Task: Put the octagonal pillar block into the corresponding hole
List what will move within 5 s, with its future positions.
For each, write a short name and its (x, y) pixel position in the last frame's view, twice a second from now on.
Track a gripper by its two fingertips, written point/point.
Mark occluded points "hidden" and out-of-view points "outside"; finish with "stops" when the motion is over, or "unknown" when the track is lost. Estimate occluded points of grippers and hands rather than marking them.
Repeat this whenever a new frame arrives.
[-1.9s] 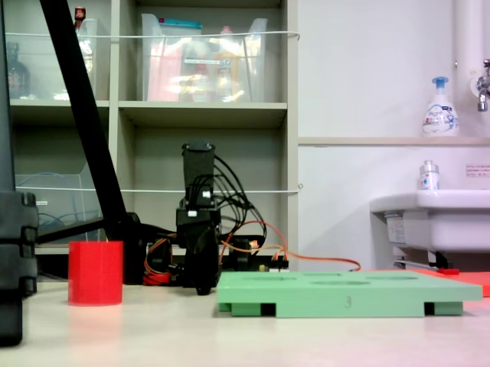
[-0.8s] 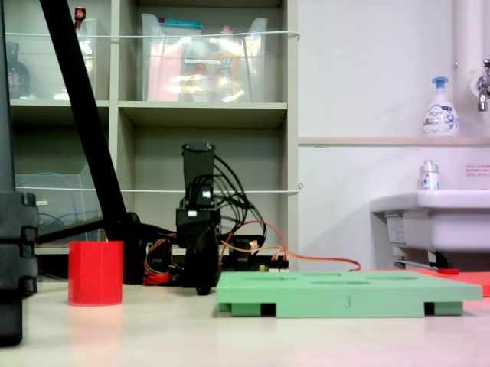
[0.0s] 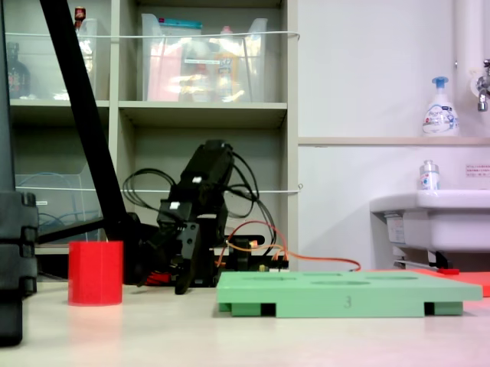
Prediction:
red octagonal block: (96, 273) (96, 273) (96, 273) (96, 273) (96, 273) (96, 273) (97, 273) (103, 272) (120, 265) (179, 235) (225, 225)
black robot gripper: (139, 284)/(179, 292) (127, 247)/(170, 249) (101, 222)/(155, 243) (79, 206)/(142, 241) (71, 222)/(136, 255) (63, 237)/(130, 269) (59, 250)/(126, 278) (69, 250)/(131, 271) (89, 245)/(148, 258) (154, 216)/(211, 224) (201, 209)/(259, 209)

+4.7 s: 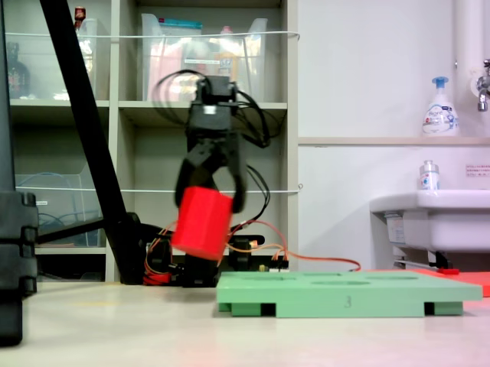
red octagonal block: (202, 222) (240, 226) (277, 230) (310, 236) (321, 239) (327, 240) (333, 242) (335, 244) stops
black robot gripper: (180, 205)/(237, 210) (215, 212)/(273, 209) (249, 219)/(308, 208) (278, 231)/(338, 211) (288, 234)/(349, 213) (294, 235)/(355, 215) (299, 236)/(361, 218) (301, 234)/(364, 218) (302, 231)/(367, 218) (304, 229)/(370, 219) (305, 223)/(370, 219)

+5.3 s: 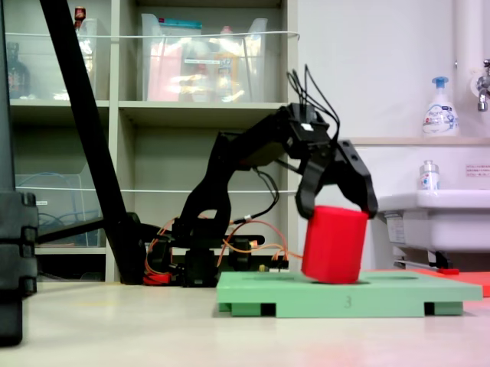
red octagonal block: (335, 245) (342, 250) (346, 253) (345, 252) (343, 252) (342, 252) (343, 252) (345, 251) (345, 251) (347, 265) (347, 265)
black robot gripper: (307, 216)/(371, 216) (317, 222)/(380, 223) (322, 226)/(384, 228) (319, 227)/(383, 226) (314, 228)/(379, 225) (312, 230)/(377, 225) (313, 231)/(378, 225) (315, 229)/(380, 222) (315, 229)/(381, 224) (323, 242)/(386, 237) (322, 240)/(384, 238)

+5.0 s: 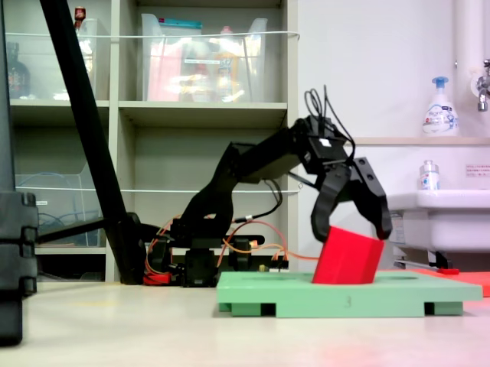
red octagonal block: (347, 265) (347, 264) (347, 263) (347, 263) (347, 262) (347, 261) (347, 261) (346, 264) (343, 270) (341, 275) (341, 275)
black robot gripper: (322, 240)/(384, 238) (286, 199)/(364, 208) (290, 224)/(369, 233) (293, 249)/(375, 258) (294, 265)/(377, 275) (290, 247)/(371, 259) (290, 217)/(365, 224) (294, 220)/(362, 221) (283, 236)/(351, 238) (271, 186)/(316, 185) (248, 138)/(255, 138)

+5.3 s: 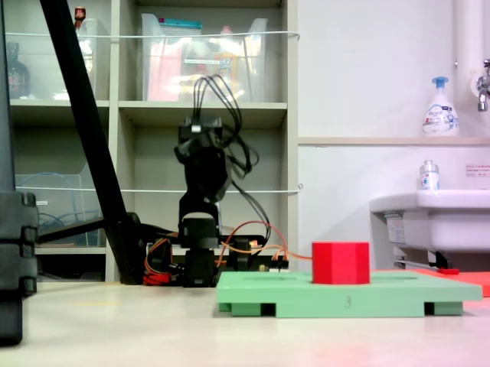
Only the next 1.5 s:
black robot gripper: (211, 198)/(214, 200) (197, 291)/(201, 293) stops

